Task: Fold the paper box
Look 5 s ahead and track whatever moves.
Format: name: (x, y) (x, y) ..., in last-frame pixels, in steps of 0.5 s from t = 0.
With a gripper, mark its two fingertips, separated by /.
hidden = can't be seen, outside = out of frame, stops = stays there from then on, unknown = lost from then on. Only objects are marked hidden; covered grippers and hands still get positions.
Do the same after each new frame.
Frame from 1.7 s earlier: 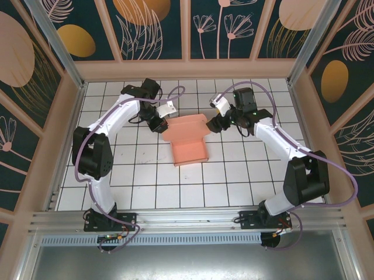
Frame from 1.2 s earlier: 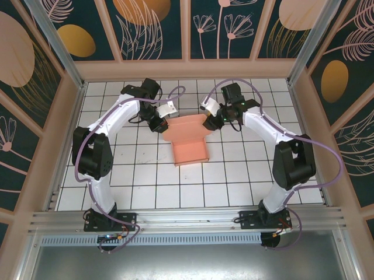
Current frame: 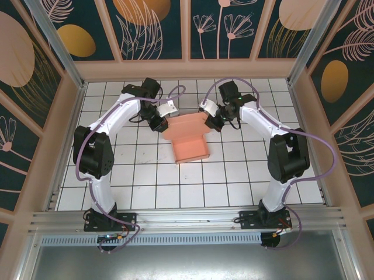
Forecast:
salmon pink paper box: (188, 138) (188, 123) (192, 114) (195, 116) (193, 120) (194, 120) (193, 125) (192, 129) stops
robot's left gripper: (165, 129)/(165, 129) (167, 115)/(167, 115) (175, 104)/(175, 104) (178, 107)/(178, 107) (179, 110)/(179, 110) (179, 111)/(179, 111) (179, 115)/(179, 115) (178, 118)/(178, 118) (176, 121)/(176, 121) stops
robot's right gripper: (206, 124)/(206, 124) (205, 114)/(205, 113) (208, 106)/(209, 106) (211, 107)/(211, 107) (210, 112)/(211, 112) (211, 112)/(211, 112) (210, 118)/(211, 118) (209, 122)/(209, 123) (208, 129)/(208, 129) (204, 133)/(215, 134) (208, 129)/(222, 129)

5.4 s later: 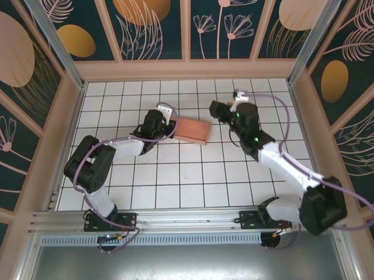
robot's left gripper: (175, 122)/(175, 122) (175, 123)/(176, 123) (170, 129)/(176, 131) (161, 123)/(172, 126) (171, 119)/(182, 121) (177, 121)/(183, 122) (178, 127)/(181, 127) (175, 126)/(177, 126) stops
robot's right gripper: (214, 102)/(227, 104) (195, 115)/(208, 115) (195, 117)/(209, 117) (195, 128)/(209, 127) (197, 131)/(212, 129) (201, 128)/(218, 127) (205, 129)/(219, 132) (208, 127)/(220, 134) (203, 127)/(211, 136) (204, 127)/(211, 136) (203, 126)/(206, 133)

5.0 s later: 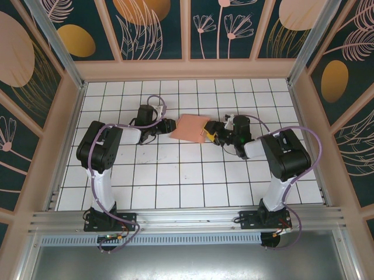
salmon pink paper box: (191, 128) (191, 128) (199, 120) (197, 122) (196, 125) (195, 126) (195, 127) (194, 128) (195, 128) (196, 132) (197, 138)
robot's left gripper: (173, 125)/(176, 125) (161, 126)/(175, 126) (161, 117)/(179, 130) (172, 124)/(181, 138) (172, 123)/(178, 133) (173, 123)/(178, 131) (174, 124)/(177, 130) (174, 125)/(177, 129) (175, 127)/(177, 131) (177, 131)/(179, 138) (178, 136)/(180, 144)
robot's right gripper: (203, 127)/(206, 133) (204, 127)/(206, 132) (212, 120)/(213, 124) (214, 122)/(215, 126) (211, 125)/(211, 130) (208, 128)/(209, 133) (209, 128)/(209, 133) (209, 128)/(209, 133) (210, 127)/(212, 136) (223, 127)/(230, 134) (224, 125)/(236, 125)

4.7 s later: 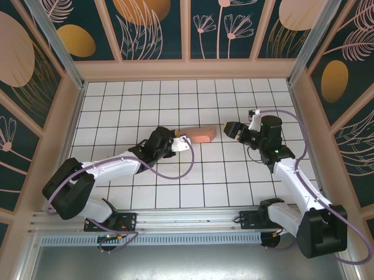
salmon pink paper box: (196, 135) (197, 141) (193, 157) (194, 159) (194, 159) (194, 159) (194, 159) (194, 159) (195, 158) (195, 157) (197, 155)
robot's left gripper: (176, 135)/(178, 142) (176, 139)/(178, 147) (173, 154)/(173, 161) (175, 156)/(176, 162) (175, 155)/(176, 162) (175, 155)/(175, 162) (175, 155)/(176, 162) (175, 155)/(176, 162) (176, 155)/(176, 162) (177, 153)/(179, 162) (180, 153)/(182, 160)
robot's right gripper: (225, 126)/(234, 130) (220, 126)/(233, 123) (213, 135)/(227, 131) (212, 143)/(220, 138) (213, 147)/(216, 144) (210, 147)/(216, 143) (211, 151)/(213, 149) (212, 152)/(214, 151) (213, 151)/(213, 151) (214, 151)/(214, 151) (215, 145)/(215, 145)

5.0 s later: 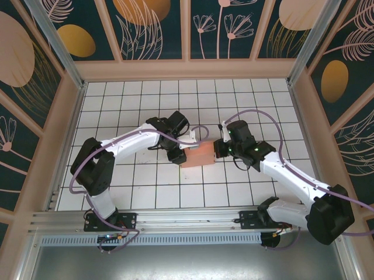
robot's left gripper: (180, 153)/(182, 160) (180, 152)/(183, 159) (178, 149)/(183, 160) (174, 136)/(185, 153) (174, 138)/(180, 143) (177, 147)/(177, 147) (178, 146)/(178, 146) (180, 143)/(180, 143) (180, 141)/(180, 141) (180, 145)/(180, 145) (181, 146)/(181, 146)
robot's right gripper: (215, 145)/(215, 145) (215, 145)/(215, 145) (216, 147)/(216, 147) (215, 147)/(215, 147) (214, 148)/(214, 148) (214, 148)/(214, 148) (214, 147)/(215, 147) (215, 147)/(215, 147) (215, 148)/(215, 148) (214, 153)/(214, 153) (215, 153)/(216, 153)

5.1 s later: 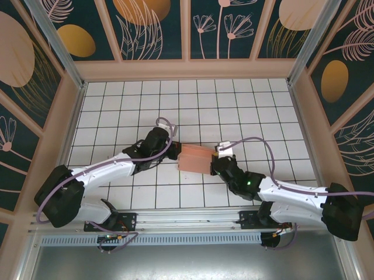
salmon pink paper box: (196, 159) (195, 161) (196, 162) (196, 163) (197, 163) (198, 165) stops
robot's left gripper: (180, 146)/(180, 146) (179, 148)/(179, 148) (179, 150)/(179, 150) (179, 151)/(179, 151) (179, 151)/(179, 151) (180, 152)/(180, 152) (182, 153)/(182, 153) (183, 153)/(183, 153) (179, 155)/(183, 157) (176, 157)/(183, 160) (171, 158)/(181, 163)
robot's right gripper: (215, 154)/(215, 154) (213, 157)/(215, 156) (208, 159)/(216, 157) (206, 160)/(217, 156) (204, 158)/(223, 151) (212, 141)/(228, 147) (216, 150)/(226, 158) (216, 158)/(222, 164) stops

